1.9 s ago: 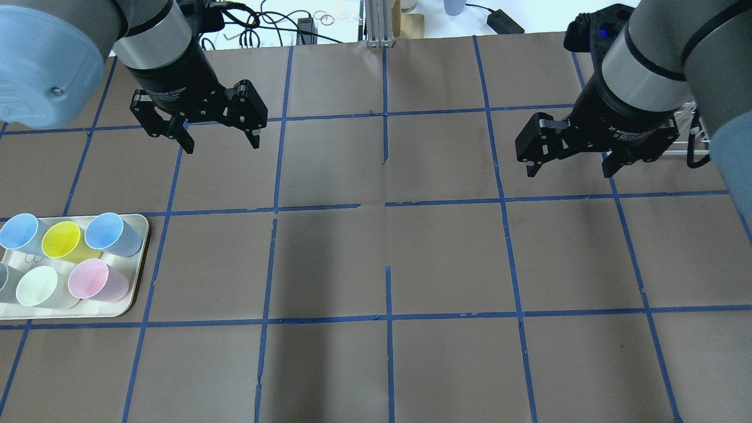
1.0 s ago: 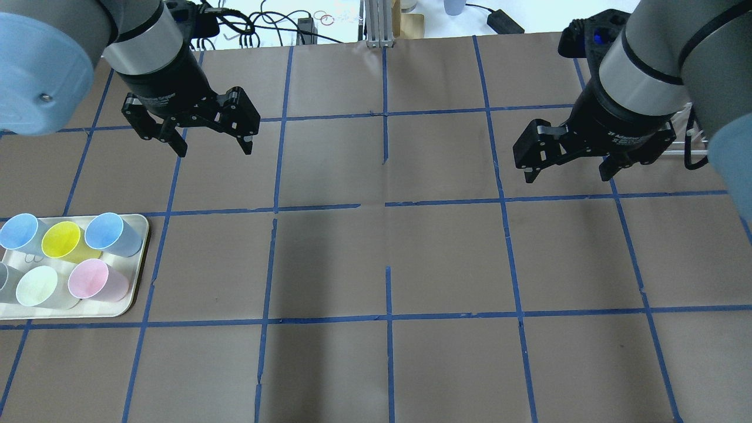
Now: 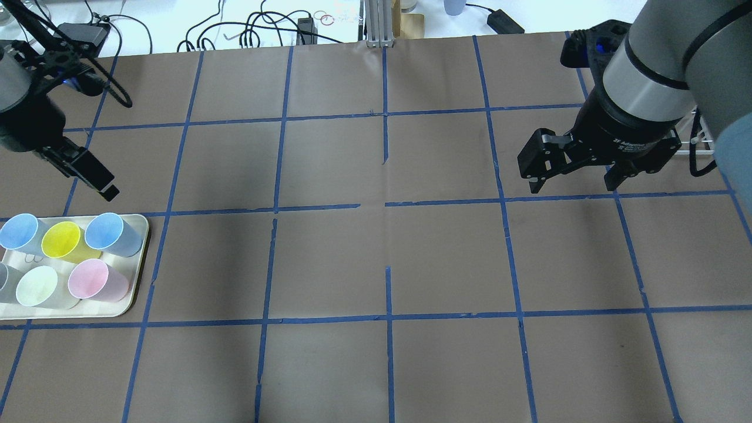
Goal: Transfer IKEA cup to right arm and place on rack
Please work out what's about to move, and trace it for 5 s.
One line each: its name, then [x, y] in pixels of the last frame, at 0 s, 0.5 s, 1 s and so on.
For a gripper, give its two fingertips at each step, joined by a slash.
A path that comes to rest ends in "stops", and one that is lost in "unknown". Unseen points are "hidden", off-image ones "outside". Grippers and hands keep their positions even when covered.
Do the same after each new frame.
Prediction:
white plastic cup: [47, 289] [47, 289] [47, 289] [47, 289] [47, 289] [47, 289] [47, 289] [46, 288] [40, 287] [22, 284] [43, 255]
robot's left gripper: [75, 173]/[113, 195] [28, 200]/[50, 230] [27, 238]/[40, 270] [22, 246]/[32, 279] [24, 249]/[33, 280] [33, 254]/[40, 282] [35, 260]/[41, 282] [39, 270]/[41, 276] [32, 273]/[33, 273] [12, 270]/[12, 271] [20, 248]/[20, 248]
robot's right gripper: [537, 185]/[607, 184] [539, 184]/[608, 182] [540, 183]/[610, 182] [539, 180]/[609, 179] [539, 184]/[610, 183] [541, 186]/[612, 185] [542, 187]/[613, 186] [542, 189]/[614, 188] [543, 189]/[614, 189] [541, 189]/[613, 188] [545, 191]/[620, 190]

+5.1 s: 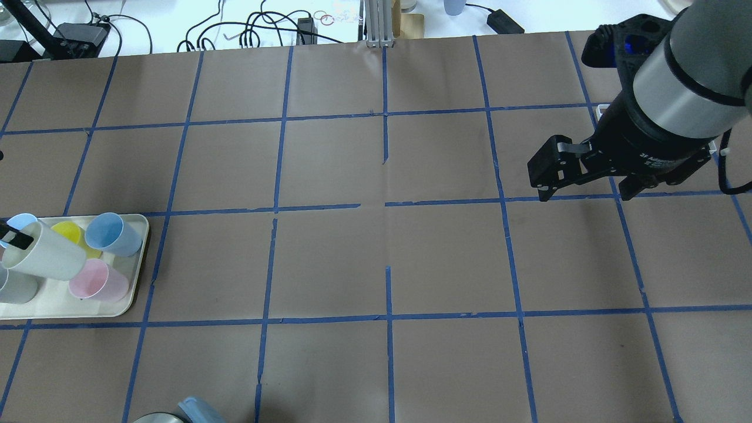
white plastic cup: [46, 251] [132, 205] [209, 156] [267, 125] [301, 112] [335, 100] [354, 90] [361, 86] stops
robot's left gripper: [27, 244]/[27, 245] [112, 208]/[112, 208] [202, 161]/[202, 161] [254, 145]/[254, 144] [301, 133]/[301, 132] [328, 120]/[328, 119] [336, 114]/[336, 113] [343, 111]/[343, 109] stops
robot's right gripper: [545, 192]/[620, 192] [511, 205]/[582, 209] [440, 182]/[501, 200] [420, 97]/[460, 147] [425, 41]/[439, 110] [427, 27]/[426, 101] [424, 41]/[424, 109] [398, 57]/[402, 125] [387, 62]/[392, 132] [379, 63]/[385, 128] [376, 60]/[382, 120]

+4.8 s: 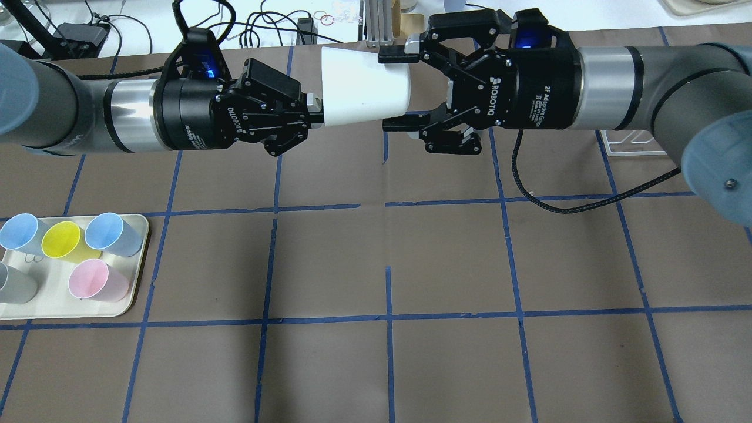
white plastic cup: [364, 87] [359, 87] [363, 77] [368, 66] [428, 58] [484, 76] [541, 120] [600, 130] [638, 120] [666, 113] [687, 110]
robot's left gripper: [348, 112]/[348, 110] [348, 112]/[347, 111] [348, 115]/[347, 106] [339, 131]/[333, 81] [330, 128]/[323, 73] [319, 155]/[321, 111] [275, 187]/[299, 168] [240, 179]/[285, 165] [200, 169]/[255, 163] [181, 149]/[240, 144] [182, 149]/[241, 144]
robot's right gripper: [377, 59]/[382, 121] [374, 64]/[379, 116] [377, 60]/[382, 111] [390, 41]/[394, 93] [454, 9]/[450, 61] [496, 55]/[505, 96] [547, 109]/[573, 131] [611, 131]/[645, 127] [652, 123]/[684, 105] [687, 116]/[720, 102] [703, 109]/[735, 99]

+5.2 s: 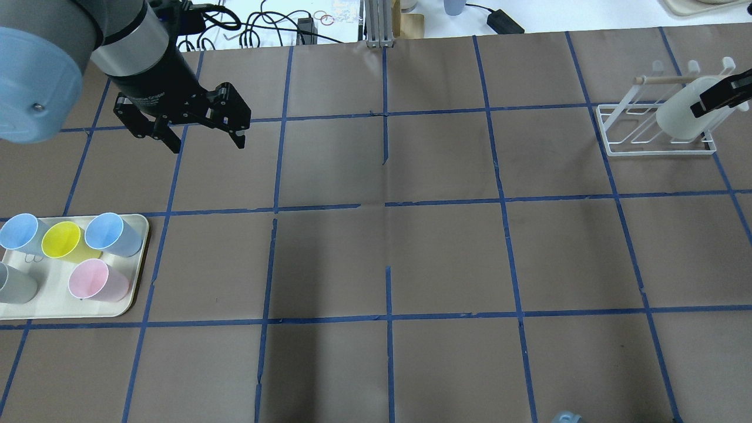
white plastic cup: [691, 108] [693, 106] [690, 105] [684, 109] [677, 113] [672, 118] [662, 123] [653, 123] stops
robot's right gripper: [706, 106]/[738, 97] [707, 103]/[739, 94] [705, 102]/[736, 93] [699, 105]/[729, 98] [693, 108]/[722, 102] [688, 111]/[716, 105] [681, 117]/[709, 113] [682, 121]/[698, 118] [677, 116]/[719, 110] [689, 111]/[742, 110] [666, 128]/[732, 131]

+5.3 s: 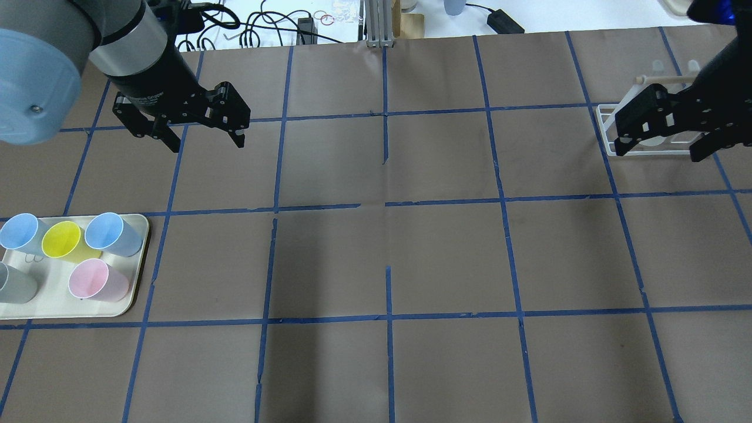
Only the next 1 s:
robot's right gripper: [623, 147]/[695, 153] [554, 171]/[624, 173] [536, 188]/[605, 192]

